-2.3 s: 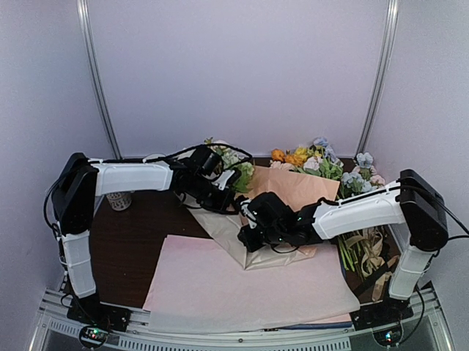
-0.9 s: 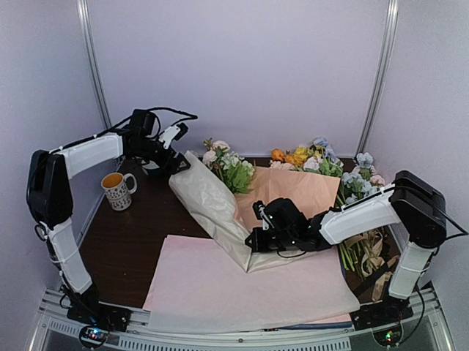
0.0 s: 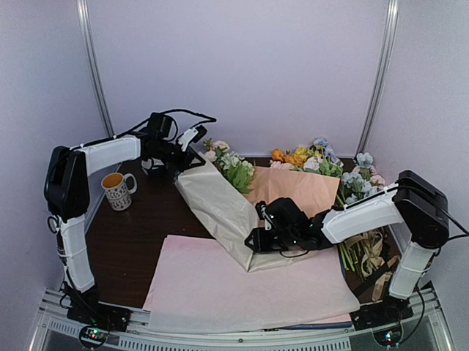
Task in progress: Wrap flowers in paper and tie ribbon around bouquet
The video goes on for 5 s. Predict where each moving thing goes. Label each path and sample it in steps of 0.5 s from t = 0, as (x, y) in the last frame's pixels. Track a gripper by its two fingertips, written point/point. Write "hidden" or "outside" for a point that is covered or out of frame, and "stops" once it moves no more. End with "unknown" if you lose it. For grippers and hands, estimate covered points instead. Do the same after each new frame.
beige and peach wrapping paper: (255, 208) (256, 208) (257, 209) (259, 210) (261, 211) (264, 213) (267, 216) (267, 216) (262, 216) (250, 219) (240, 222)
robot's left gripper: (205, 163)/(205, 163) (211, 155)/(211, 155) (215, 167)/(215, 167) (204, 154)/(215, 163) (189, 134)/(201, 140) (227, 204)/(235, 209) (232, 208)/(240, 212) (232, 208)/(241, 212) (232, 208)/(241, 212) (232, 209)/(241, 213) (231, 204)/(240, 207)
robot's right gripper: (246, 242)/(256, 241) (253, 230)/(254, 230) (257, 233)/(257, 233) (258, 237)/(259, 238) (259, 239)/(259, 239) (259, 240)/(260, 240) (263, 228)/(270, 229) (326, 189)/(342, 195) (324, 197)/(328, 198) (252, 183)/(252, 183) (227, 224)/(228, 224)

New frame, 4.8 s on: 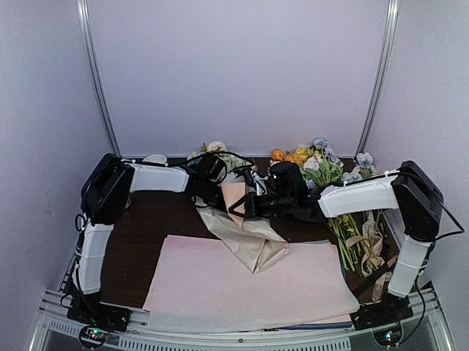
beige and peach wrapping paper: (241, 223) (237, 220) (233, 216) (230, 214) (228, 211) (226, 211) (226, 211) (223, 209) (220, 208) stops
robot's left gripper: (232, 207)/(241, 210) (221, 188)/(232, 189) (197, 178)/(209, 180) (198, 191)/(209, 195) (196, 179)/(209, 184) (199, 174)/(212, 178) (207, 183)/(216, 185) (209, 185)/(209, 185) (204, 183)/(204, 183) (181, 184)/(197, 186) (179, 209)/(194, 210)
robot's right gripper: (229, 211)/(229, 211) (231, 238)/(231, 238) (231, 233)/(231, 233) (210, 185)/(211, 185) (210, 202)/(211, 202) (208, 197)/(208, 197) (202, 199)/(202, 199) (201, 200)/(206, 201) (220, 225)/(226, 224) (217, 238)/(224, 237) (217, 238)/(223, 237)

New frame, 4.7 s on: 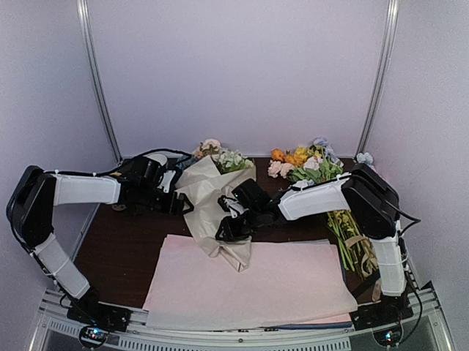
beige and peach wrapping paper: (218, 206) (218, 204) (218, 202) (218, 200) (217, 199) (216, 198) (215, 197) (214, 197) (214, 196) (215, 196) (217, 201)
robot's left gripper: (177, 206)/(193, 208) (196, 209)/(198, 210) (203, 177)/(203, 177) (200, 191)/(200, 191) (200, 190)/(200, 190) (201, 177)/(202, 177) (201, 179)/(201, 179) (179, 162)/(193, 164) (169, 194)/(187, 191) (183, 203)/(197, 197) (194, 204)/(195, 204)
robot's right gripper: (217, 238)/(223, 237) (217, 238)/(224, 237) (225, 243)/(231, 240) (234, 251)/(240, 247) (213, 236)/(219, 233) (214, 245)/(219, 241) (214, 249)/(220, 244) (214, 249)/(220, 245) (214, 249)/(220, 245) (213, 249)/(220, 245) (221, 234)/(229, 231)

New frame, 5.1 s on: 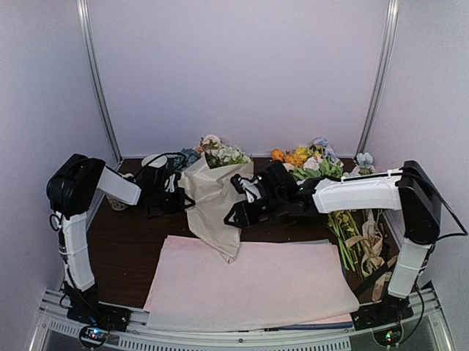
beige and peach wrapping paper: (217, 202) (218, 203) (224, 206) (226, 211) (227, 215) stops
pink, white and green flower bunch: (218, 170) (219, 170) (224, 174) (226, 176) (229, 179) stops
tan ribbon: (374, 257) (374, 257) (374, 258) (375, 260) (377, 262) (378, 257) (379, 241) (392, 205) (386, 194) (313, 246) (309, 250)
robot's left gripper: (194, 204)/(195, 204) (194, 205)/(195, 205) (202, 205)/(202, 205) (204, 213)/(204, 213) (203, 215)/(203, 214) stops
robot's right gripper: (226, 222)/(234, 220) (234, 226)/(245, 227) (244, 237)/(245, 238) (253, 234)/(262, 233) (338, 227)/(353, 229) (349, 236)/(359, 244) (353, 227)/(353, 227) (407, 52)/(408, 52) (348, 44)/(349, 44) (191, 264)/(196, 248) (247, 203)/(260, 199)

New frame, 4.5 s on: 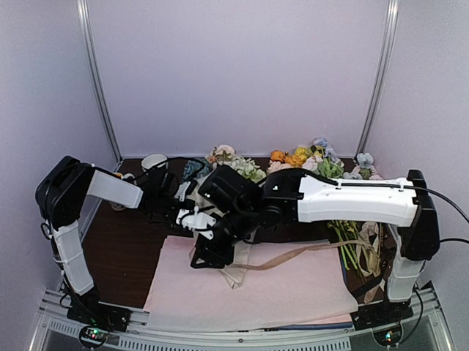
beige and peach wrapping paper: (229, 218) (229, 218) (229, 218) (229, 218) (229, 218) (229, 218) (229, 217) (230, 214) (230, 212) (230, 210) (231, 208)
tan ribbon: (308, 250) (309, 250) (310, 250) (309, 250) (292, 255) stops
robot's left gripper: (202, 217)/(202, 217) (202, 217)/(202, 217) (202, 217)/(202, 217) (202, 217)/(202, 217) (202, 217)/(202, 217) (202, 218)/(202, 218) (203, 213)/(204, 213) (206, 206)/(206, 206) (207, 206)/(207, 206) (207, 203)/(207, 203) (190, 179)/(202, 180)
robot's right gripper: (194, 263)/(198, 247) (248, 204)/(262, 200) (247, 219)/(256, 218) (191, 255)/(196, 245) (201, 267)/(211, 233) (231, 212)/(252, 203) (242, 225)/(263, 221) (200, 231)/(221, 211) (210, 248)/(223, 231) (223, 233)/(224, 232) (231, 234)/(231, 234)

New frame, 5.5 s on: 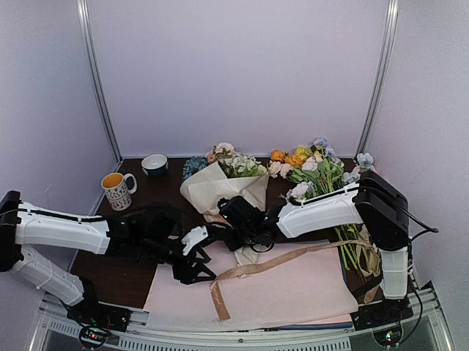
beige and peach wrapping paper: (229, 205) (229, 203) (231, 201) (233, 202) (229, 209) (225, 214) (228, 223) (229, 224) stops
tan ribbon: (292, 255) (292, 255) (289, 253) (283, 245) (254, 238) (239, 236) (266, 243) (267, 243) (267, 243) (268, 243) (277, 234)
stack of pink paper sheets: (248, 285) (248, 285) (248, 285) (248, 285) (244, 285) (236, 286) stops
robot's left gripper: (209, 260)/(215, 277) (223, 267)/(226, 276) (217, 273)/(217, 274) (190, 227)/(190, 228) (148, 186)/(149, 186) (179, 154)/(179, 154) (218, 208)/(218, 208) (216, 215)/(216, 215) stops
robot's right gripper: (231, 234)/(231, 234) (232, 232)/(233, 232) (235, 221)/(236, 221) (238, 222)/(238, 222) (230, 234)/(230, 234) (221, 242)/(222, 242) (216, 250)/(225, 245) (219, 234)/(232, 221) (315, 249)/(326, 235) (326, 250)/(329, 244) (329, 235)/(330, 234)

